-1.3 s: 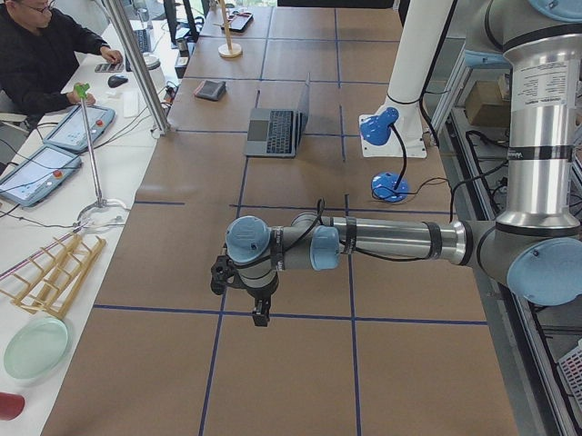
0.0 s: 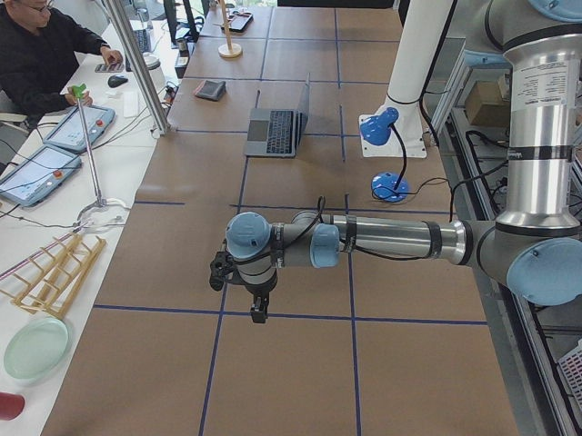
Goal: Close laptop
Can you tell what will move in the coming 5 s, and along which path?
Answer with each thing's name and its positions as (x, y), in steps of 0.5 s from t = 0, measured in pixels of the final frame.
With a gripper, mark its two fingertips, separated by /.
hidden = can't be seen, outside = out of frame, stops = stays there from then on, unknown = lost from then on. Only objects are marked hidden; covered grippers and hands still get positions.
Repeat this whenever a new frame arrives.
robot's left gripper: (264, 315)/(269, 283) (261, 312)/(267, 280) (258, 296)/(264, 264) (271, 211)/(273, 183) (298, 127)/(295, 103) (323, 97)/(320, 82) (337, 91)/(337, 91) (335, 99)/(335, 98) (325, 105)/(325, 105) (319, 111)/(319, 111) (307, 110)/(307, 110)
robot's right gripper: (298, 3)/outside (295, 1)/outside outside (287, 5)/(288, 0) (290, 17)/(293, 13) (303, 42)/(303, 42) (316, 73)/(316, 73) (329, 92)/(329, 92) (326, 95)/(326, 95) (320, 94)/(320, 94) (307, 91)/(307, 91)

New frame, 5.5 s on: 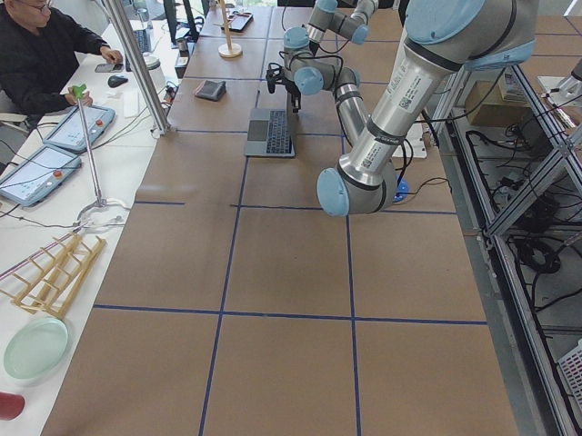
robot's left gripper: (295, 113)/(295, 113) (281, 119)/(281, 118) (266, 127)/(266, 127) (258, 136)/(258, 136) (254, 146)/(254, 146) (254, 148)/(254, 147) (244, 149)/(243, 138) (228, 177)/(225, 155) (218, 242)/(224, 216) (232, 293)/(241, 262) (255, 315)/(261, 282)
robot's right gripper: (294, 89)/(294, 89) (279, 96)/(279, 96) (275, 102)/(275, 102) (270, 107)/(270, 107) (262, 94)/(262, 94) (259, 84)/(259, 84) (259, 66)/(261, 64) (270, 40)/(271, 31) (275, 20)/(274, 10) (288, 5)/outside (296, 8)/(295, 1)

